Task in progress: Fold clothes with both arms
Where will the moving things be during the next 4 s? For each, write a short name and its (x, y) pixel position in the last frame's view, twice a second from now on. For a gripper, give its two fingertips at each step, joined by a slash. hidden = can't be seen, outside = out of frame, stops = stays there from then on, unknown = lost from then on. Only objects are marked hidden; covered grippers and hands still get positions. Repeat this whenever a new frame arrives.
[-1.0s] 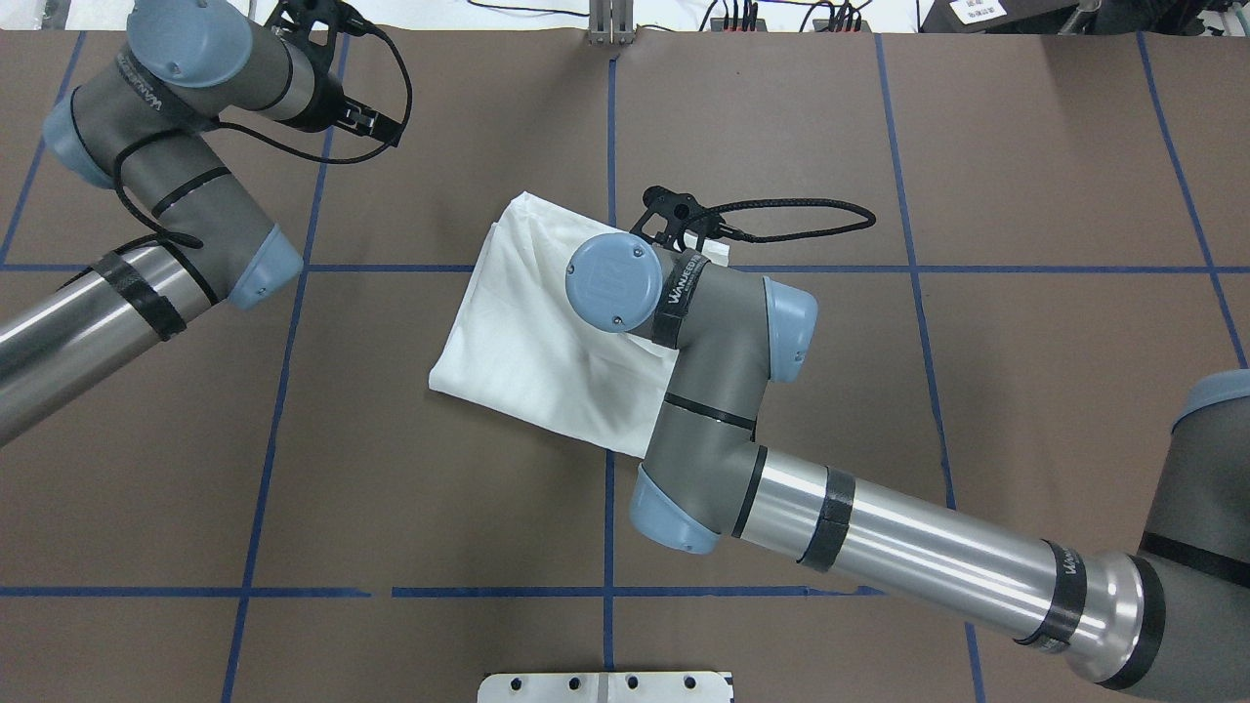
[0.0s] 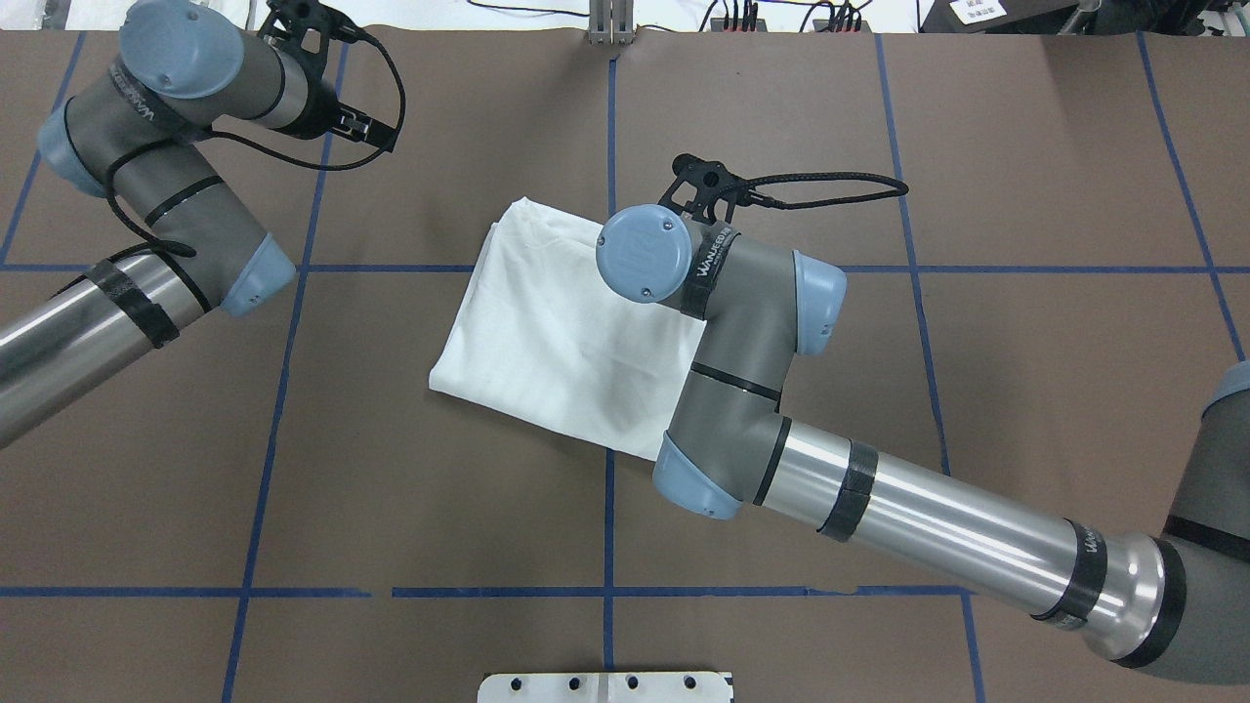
white folded garment: (590, 326) (619, 320) stops
robot's left gripper: (328, 115)/(390, 142) (327, 117)/(389, 143) (323, 118)/(385, 144) (231, 130)/(292, 166) outside/(12, 161) outside outside outside outside
robot's right gripper: (698, 261)/(699, 261) (728, 242)/(729, 243) (704, 215)/(748, 229) (822, 160)/(900, 163) (1096, 161)/(1180, 143) outside outside outside outside

